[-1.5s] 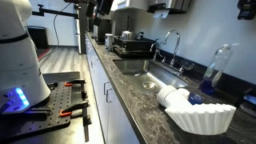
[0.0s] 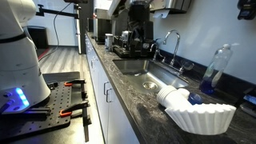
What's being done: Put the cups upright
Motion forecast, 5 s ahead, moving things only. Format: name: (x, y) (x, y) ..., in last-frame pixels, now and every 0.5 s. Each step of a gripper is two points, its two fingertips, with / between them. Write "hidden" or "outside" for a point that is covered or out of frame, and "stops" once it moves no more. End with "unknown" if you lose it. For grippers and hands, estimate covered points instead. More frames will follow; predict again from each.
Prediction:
stack of white paper cups: (179, 106) (179, 106) (179, 106) (179, 106) (179, 106) (179, 106) (179, 106) (181, 108) (185, 110) (191, 112) (194, 116)
white fluted coffee filter: (201, 118) (201, 118) (201, 118) (201, 118) (201, 118) (201, 118) (201, 118) (208, 125) (213, 131) (212, 134) (212, 133)
small blue bottle with white cap: (192, 98) (192, 98) (192, 98) (192, 98) (192, 98) (192, 98) (192, 98) (192, 99) (193, 100) hidden (188, 103)
gripper: (144, 56)/(133, 57) (153, 72)/(143, 71) (156, 75)/(147, 75) (158, 75)/(149, 76) (166, 79)/(155, 81) (175, 84)/(163, 86) (180, 89)/(167, 91) (182, 93)/(171, 95) (183, 96)/(179, 96) (190, 94)/(188, 94) (197, 102)/(195, 101)

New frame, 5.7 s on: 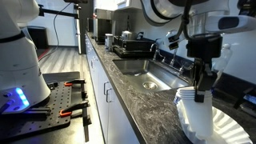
stack of white paper cups: (197, 114) (194, 105) (192, 99) (193, 98) (192, 97) (184, 95) (179, 95) (183, 97) (187, 98) stops
white fluted coffee filter: (212, 129) (205, 119) (200, 112) (199, 110) (197, 109) (190, 109) (187, 110) stops
gripper: (199, 101)/(198, 100) (196, 99)/(196, 98) (192, 95)/(192, 93) (195, 99)/(195, 97) (193, 101)/(193, 99) (186, 98)/(185, 96) (180, 97)/(180, 96) (184, 100)/(184, 98) (190, 103)/(189, 99) (197, 107)/(190, 94) (209, 95)/(196, 79)

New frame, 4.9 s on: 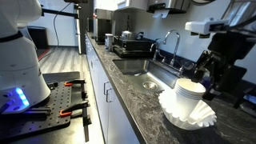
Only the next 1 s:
gripper: (206, 100)/(194, 84) (204, 76)/(188, 64) (179, 60)/(164, 54)

